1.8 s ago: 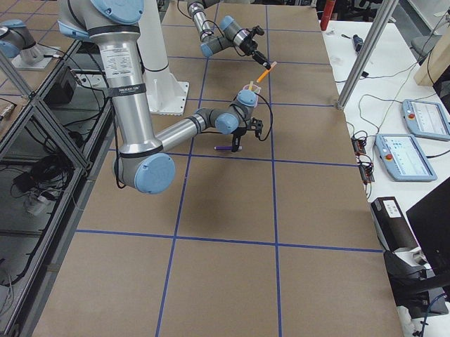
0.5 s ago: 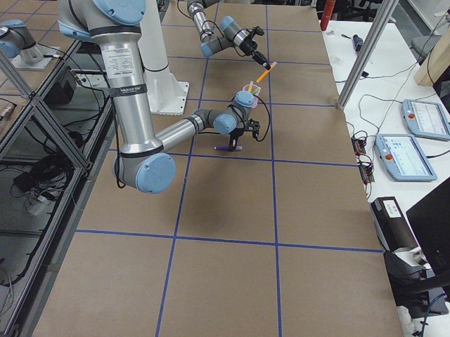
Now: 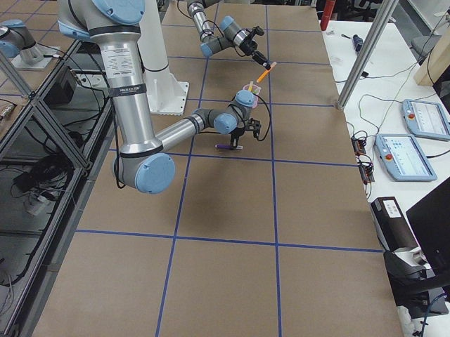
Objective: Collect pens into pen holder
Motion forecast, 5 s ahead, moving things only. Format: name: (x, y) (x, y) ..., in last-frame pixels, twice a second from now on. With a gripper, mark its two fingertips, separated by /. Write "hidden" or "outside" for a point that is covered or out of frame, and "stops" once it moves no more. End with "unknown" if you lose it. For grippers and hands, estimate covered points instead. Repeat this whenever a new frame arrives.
purple pen: (229, 147) (241, 137) (248, 129) (252, 121) (257, 113) (262, 104) (267, 95) (272, 85) (277, 75) (268, 76) (262, 78)
orange pen: (266, 72) (266, 73) hidden hidden hidden hidden (250, 95) stops
robot's left gripper: (271, 70)/(270, 71) (271, 71)/(270, 71) (267, 76)/(266, 77) (263, 81)/(262, 81) (261, 84)/(260, 85) (261, 81)/(258, 82) (263, 72)/(258, 72) (273, 62)/(270, 64) (278, 42)/(278, 46) stops
robot's right gripper: (232, 147)/(232, 149) (243, 139)/(242, 141) (254, 125)/(253, 128) (257, 118)/(257, 121) (260, 113)/(260, 116) (265, 106)/(265, 109) (270, 95)/(270, 98) (278, 80)/(279, 83) (280, 73)/(281, 76) (268, 71)/(269, 74) (264, 75)/(265, 78)

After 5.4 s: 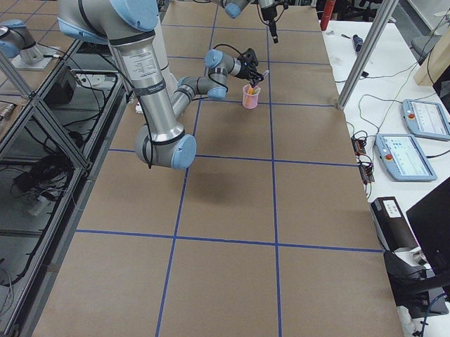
purple pen: (259, 80) (257, 85) (254, 90) (252, 94) (252, 95) hidden hidden hidden hidden (252, 95) (252, 95)
robot's left gripper: (276, 40)/(276, 45) (276, 41)/(276, 46) (276, 42)/(276, 46) (275, 42)/(276, 47) (277, 36)/(277, 41) (276, 21)/(273, 29) (272, 16)/(269, 25) (268, 16)/(267, 25) (265, 5)/(263, 13) outside/(258, 1) outside/(256, 0)
robot's right gripper: (262, 77)/(263, 80) (258, 83)/(259, 85) (257, 84)/(258, 87) (254, 78)/(258, 88) (253, 69)/(258, 83) (263, 82)/(266, 98) (267, 113)/(266, 129) (271, 144)/(270, 160) (280, 177)/(281, 196) (269, 206)/(269, 230) (256, 216)/(254, 241)

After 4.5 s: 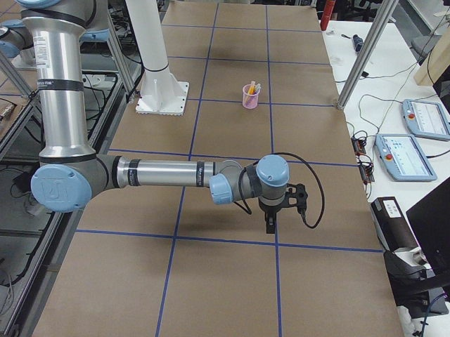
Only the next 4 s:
robot's right gripper: (270, 204)/(271, 228) (257, 216)/(255, 241) (251, 206)/(246, 230) (247, 207)/(242, 231) (242, 210)/(238, 234) (242, 208)/(238, 233) (243, 207)/(239, 232) (243, 205)/(240, 229) (242, 202)/(239, 227)

